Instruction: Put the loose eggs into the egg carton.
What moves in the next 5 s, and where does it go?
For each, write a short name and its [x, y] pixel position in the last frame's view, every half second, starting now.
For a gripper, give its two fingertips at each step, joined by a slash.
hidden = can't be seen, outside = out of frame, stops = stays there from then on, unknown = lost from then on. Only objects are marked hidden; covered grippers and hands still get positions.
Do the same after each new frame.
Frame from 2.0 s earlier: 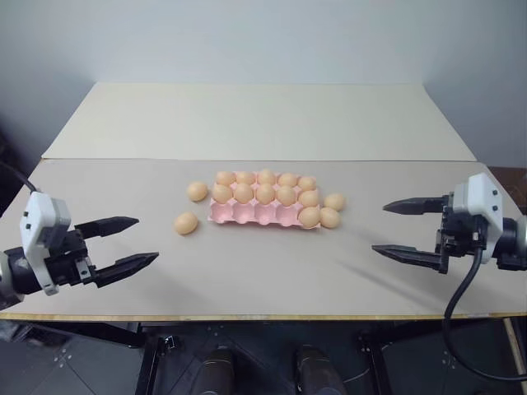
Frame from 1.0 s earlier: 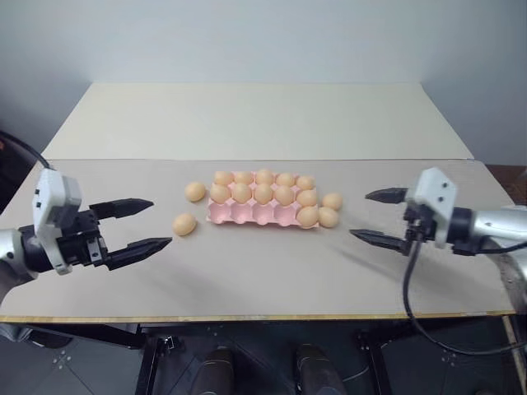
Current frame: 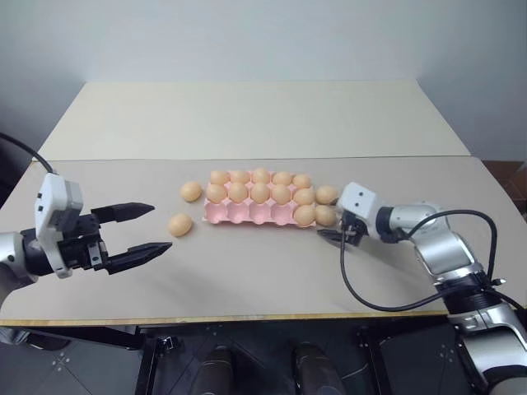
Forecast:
brown egg: [325, 216] [313, 207] [300, 194] [290, 202] [281, 209] [277, 212] stops
brown egg: [326, 195] hidden hidden hidden [326, 200] [326, 200] [327, 200] [328, 199] [309, 199] [264, 200] [254, 208]
left gripper: [156, 207]/[173, 244] [156, 207]/[174, 244] [156, 207]/[175, 244] [140, 205]/[159, 239] [124, 202]/[143, 235] [120, 200]/[139, 231] [133, 193]/[152, 226] [146, 192]/[164, 225] [146, 192]/[164, 226] [141, 192]/[160, 226] [139, 192]/[158, 226]
right gripper: [329, 203]/[316, 231] [316, 197]/[304, 218] [300, 185]/[289, 206] [346, 190]/[330, 215] [393, 194]/[371, 224] [398, 195]/[376, 228] [360, 184]/[343, 216] [329, 186]/[319, 211] [307, 188]/[299, 207] [261, 188]/[254, 211] [295, 186]/[283, 217]

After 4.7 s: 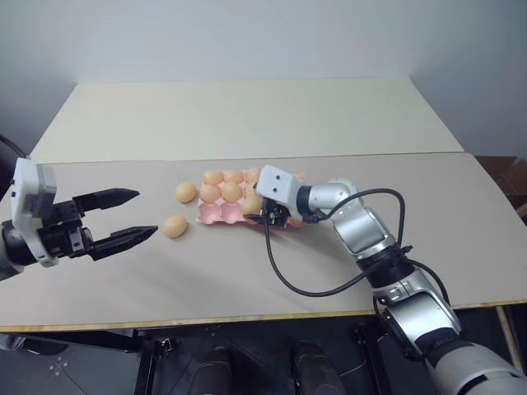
brown egg: [253, 207] [254, 209] [256, 211] [258, 211] [259, 211] stops
brown egg: [174, 226] [176, 226] [178, 225] [181, 225] [183, 215] [185, 199] [203, 188] [215, 197] [227, 206] [237, 210] [239, 210]
brown egg: [185, 193] [187, 192] [188, 192] [190, 191] [192, 191] [196, 190] hidden hidden hidden [193, 190] [197, 190]
left gripper: [140, 193]/[159, 227] [139, 191]/[157, 225] [146, 194]/[165, 224] [166, 202]/[187, 225] [178, 198]/[199, 217] [184, 186]/[204, 204] [204, 179]/[223, 196] [180, 177]/[200, 199] [156, 176]/[178, 202] [125, 182]/[148, 211] [146, 176]/[171, 198]
right gripper: [253, 187]/[243, 216] [324, 186]/[309, 219] [366, 188]/[349, 223] [366, 195]/[348, 230] [364, 197]/[344, 231] [366, 196]/[344, 230] [368, 197]/[344, 230] [372, 193]/[347, 225] [375, 189]/[351, 221] [377, 185]/[354, 218] [376, 181]/[353, 214]

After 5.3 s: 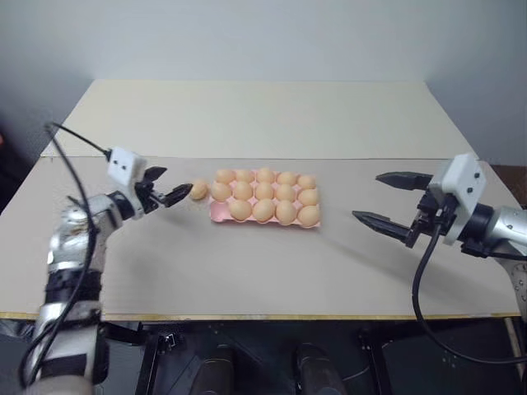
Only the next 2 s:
brown egg: [198, 189] [195, 190] [192, 188] [194, 184] [215, 206]
left gripper: [167, 169]/[194, 184] [185, 176]/[209, 190] [186, 182]/[204, 190] [191, 176]/[208, 190] [213, 188]/[228, 212]

